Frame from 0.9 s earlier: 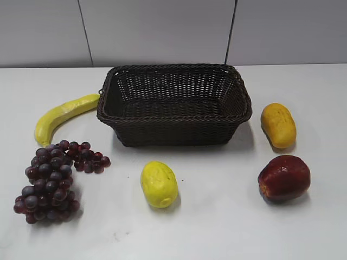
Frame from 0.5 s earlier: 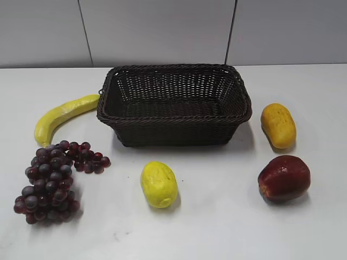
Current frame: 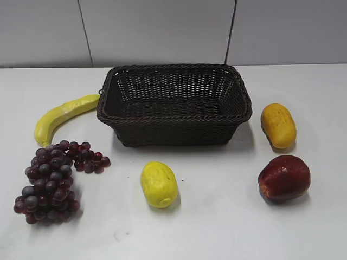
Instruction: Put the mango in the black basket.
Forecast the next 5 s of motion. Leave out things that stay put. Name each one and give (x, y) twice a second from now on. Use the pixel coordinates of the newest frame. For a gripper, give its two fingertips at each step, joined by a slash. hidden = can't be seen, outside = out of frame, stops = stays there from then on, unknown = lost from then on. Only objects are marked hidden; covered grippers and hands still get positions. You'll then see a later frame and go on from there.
orange-yellow mango: (279, 126) (279, 126) (279, 126) (279, 126) (274, 115) (253, 70) (224, 66) (199, 102) (197, 105) stops
robot's right gripper: outside outside (306, 74)/(343, 71) (269, 106)/(299, 102) (263, 128)/(289, 125) (263, 66)/(289, 62) (191, 72)/(214, 64) (183, 114)/(204, 105) (192, 78)/(217, 66) outside outside

